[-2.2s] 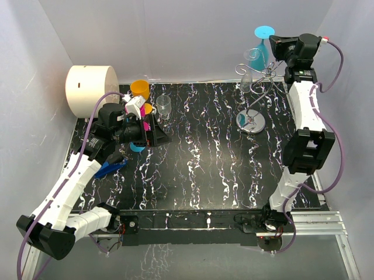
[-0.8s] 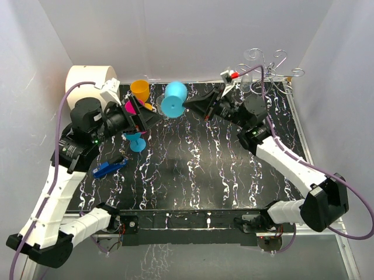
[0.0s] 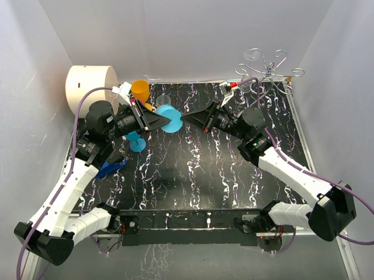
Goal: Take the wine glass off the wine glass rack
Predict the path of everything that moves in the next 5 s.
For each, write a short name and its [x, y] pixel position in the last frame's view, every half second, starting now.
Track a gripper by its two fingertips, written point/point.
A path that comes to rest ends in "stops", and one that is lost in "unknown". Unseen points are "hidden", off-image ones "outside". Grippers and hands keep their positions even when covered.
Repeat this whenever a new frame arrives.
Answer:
blue plastic wine glass: [168, 118] [165, 122] [162, 126] [160, 124] [162, 122] [176, 118] [176, 117] [171, 120] [166, 119] [163, 120] [162, 120]
robot's left gripper: [168, 120]/[169, 119] [169, 128]/[169, 129] [164, 148]/[164, 149] [165, 149]/[165, 149] [159, 129]/[168, 151] [148, 98]/[164, 94] [161, 110]/[163, 110] [156, 112]/[157, 112] [151, 111]/[152, 111] stops
robot's right gripper: [181, 116]/[181, 116] [179, 124]/[190, 120] [181, 145]/[186, 130] [168, 158]/[167, 150] [169, 147]/[169, 146] [190, 135]/[190, 134] [188, 132]/[187, 131] [188, 157]/[187, 137] [191, 160]/[207, 144] [198, 141]/[218, 134] [195, 129]/[215, 123]

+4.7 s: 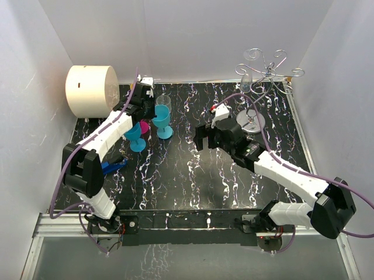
robot's left gripper: [150, 113]/[151, 113] [150, 111]/[151, 111] [146, 111]/[157, 112] [142, 102]/[161, 103] [138, 97]/[158, 100] [139, 111]/[157, 115] [141, 114]/[159, 116] [144, 115]/[160, 117] [155, 111]/[168, 111] [165, 108]/[174, 101] [161, 113]/[170, 108]
robot's right gripper: [194, 138]/[214, 131] [198, 112]/[218, 108] [212, 80]/[236, 78] [245, 53]/[265, 57] [248, 52]/[266, 58] [252, 51]/[266, 55] [258, 53]/[268, 56] [258, 49]/[271, 52] [251, 46]/[266, 48] [249, 47]/[263, 50] [241, 59]/[256, 61]

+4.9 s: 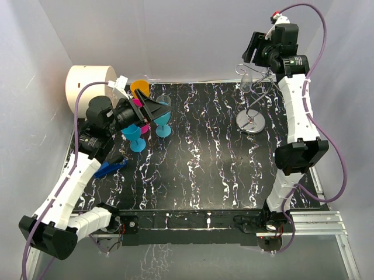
robot's left gripper: [161, 113]/[170, 107] [162, 115]/[171, 110] [162, 117]/[172, 111] [162, 119]/[171, 113] [162, 119]/[171, 113] [162, 119]/[171, 113] [162, 119]/[172, 114] [162, 121]/[171, 116] [161, 123]/[171, 118] stops
robot's right gripper: [243, 56]/[257, 58] [241, 63]/[258, 65] [233, 73]/[249, 74] [227, 83]/[244, 83] [231, 84]/[250, 84] [238, 85]/[258, 84] [239, 76]/[259, 78] [246, 55]/[261, 65] [249, 55]/[256, 64] stops

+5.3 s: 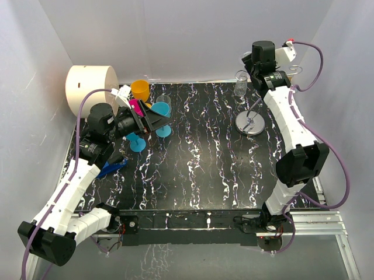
clear champagne flute: [243, 78] [243, 78] [246, 80] [251, 83] [248, 77] [249, 70] [253, 69] [254, 66] [230, 67] [196, 80] [186, 107]
robot's left gripper: [161, 123]/[171, 119] [160, 123]/[171, 119] [160, 123]/[171, 120] [160, 124]/[171, 120] [160, 124]/[171, 120] [160, 124]/[171, 120] [160, 124]/[171, 120] [160, 124]/[171, 121] [159, 127]/[170, 123] [149, 122]/[162, 118] [138, 110]/[154, 105]
robot's right gripper: [249, 59]/[254, 67] [252, 58]/[254, 63] [252, 59]/[253, 61] [255, 59]/[255, 60] [252, 54]/[253, 55] [253, 49]/[254, 50] [259, 48]/[260, 50] [261, 46]/[261, 47] [233, 50]/[234, 51] [197, 80]/[197, 79] [188, 142]/[188, 140]

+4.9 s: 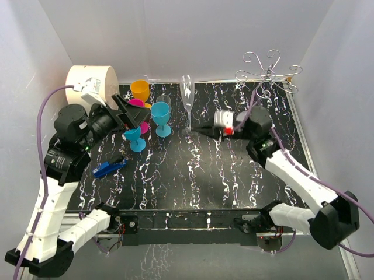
clear champagne flute: [188, 102] [178, 124] [177, 126] [175, 128] [174, 132] [171, 137] [158, 133] [153, 134] stops
robot's left gripper: [134, 112]/[150, 108] [148, 113]/[164, 108] [147, 108]/[161, 105] [154, 114]/[162, 112] [159, 121]/[162, 120] [155, 126]/[156, 126] [142, 124]/[143, 124] [139, 125]/[140, 125] [140, 124]/[141, 124] [144, 124]/[146, 125] [136, 116]/[154, 117]
robot's right gripper: [190, 129]/[191, 127] [185, 158]/[185, 157] [189, 163]/[188, 162] [190, 160]/[189, 159] [191, 159]/[190, 159] [189, 161]/[187, 160] [192, 169]/[181, 158] [184, 125]/[203, 106] [191, 112]/[211, 101] [193, 110]/[213, 100] [203, 96]/[227, 91]

